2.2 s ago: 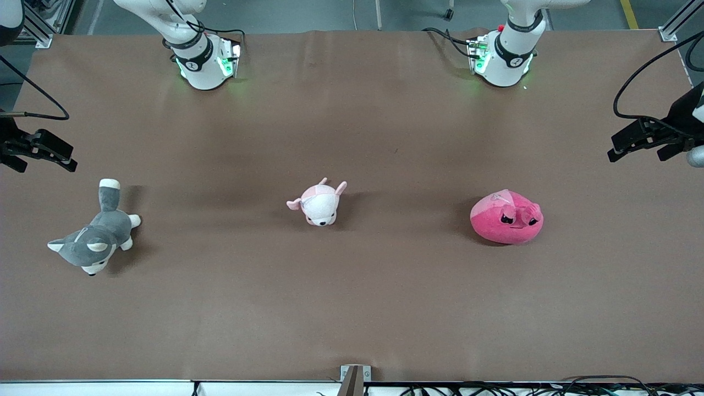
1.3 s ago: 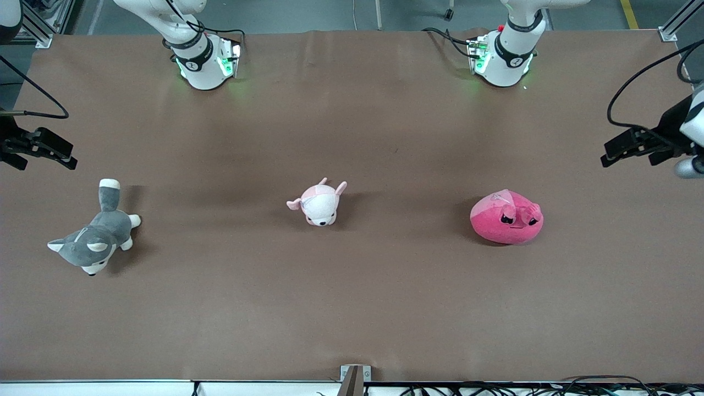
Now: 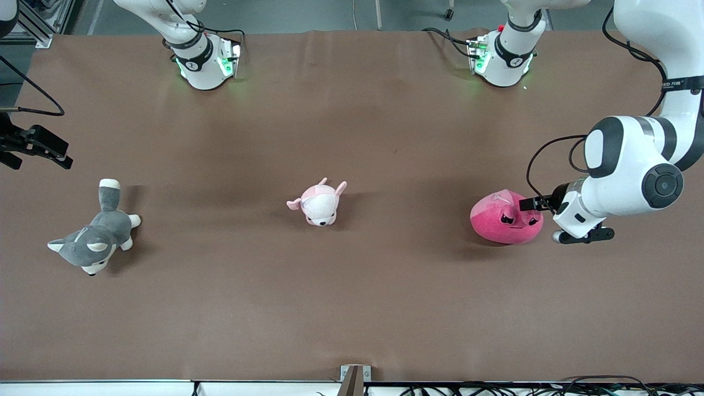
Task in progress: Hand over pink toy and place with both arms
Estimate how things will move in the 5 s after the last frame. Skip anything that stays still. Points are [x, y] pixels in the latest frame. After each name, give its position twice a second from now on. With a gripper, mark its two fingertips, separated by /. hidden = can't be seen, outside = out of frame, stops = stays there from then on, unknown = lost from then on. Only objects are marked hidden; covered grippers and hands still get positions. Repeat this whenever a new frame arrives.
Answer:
bright pink round plush toy: [506, 218] [507, 218] [504, 218] [444, 199] [384, 180] [331, 164] [282, 150] [274, 148] stops
robot's left gripper: [522, 206]/[554, 203] [525, 213]/[542, 211] [527, 215]/[531, 214] [496, 206]/[500, 205] [411, 166]/[415, 164] [300, 137]/[304, 137] [271, 123]/[275, 123] stops
robot's right gripper: [21, 165]/[68, 165] [20, 165]/[67, 165] [25, 159]/[72, 159] [41, 153]/[84, 152] [61, 137]/[95, 133] [115, 137]/[140, 126] [172, 150]/[195, 137] [208, 157]/[231, 145] [225, 149]/[248, 137] [224, 136]/[247, 122] [228, 138]/[250, 124]

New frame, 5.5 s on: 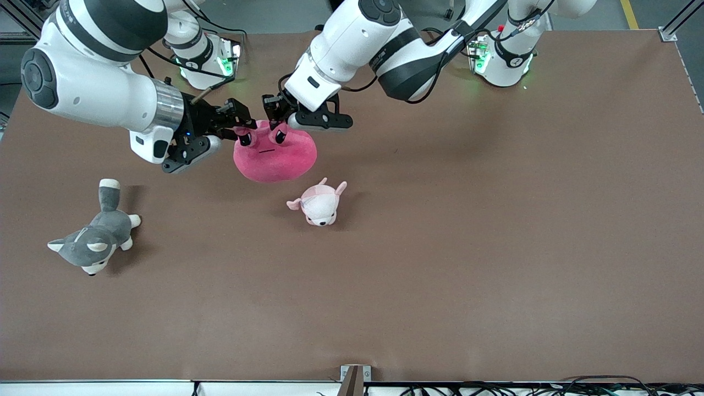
bright pink round plush toy: [275, 152] [276, 152] [275, 154] [233, 177] [195, 199] [201, 208] [208, 217] [212, 224] [204, 227] stops
robot's left gripper: [271, 125]/[276, 126] [271, 125]/[275, 126] [270, 127]/[279, 128] [270, 132]/[307, 136] [359, 146]/[401, 145] [503, 152]/[548, 153] [579, 155]/[623, 157] [605, 142]/[650, 145] [612, 143]/[659, 146] stops
robot's right gripper: [237, 135]/[255, 124] [245, 134]/[252, 131] [245, 134]/[248, 133] [241, 137]/[244, 135] [189, 181]/[192, 180] [186, 207]/[188, 206] [188, 212]/[189, 211] [191, 213]/[193, 212] [163, 219]/[176, 211] [92, 191]/[125, 185] [31, 179]/[76, 177]

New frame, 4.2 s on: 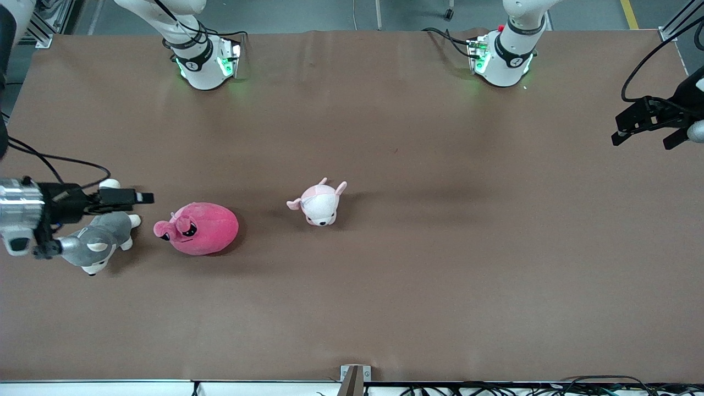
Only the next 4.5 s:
robot's right gripper: [133, 205]/[153, 198] [66, 183]/[106, 179] [15, 184]/[62, 183] [20, 171]/[67, 170] [31, 155]/[76, 155] [27, 155]/[73, 154] [24, 155]/[71, 154] [24, 155]/[70, 155] [20, 157]/[67, 157] [17, 157]/[64, 157]

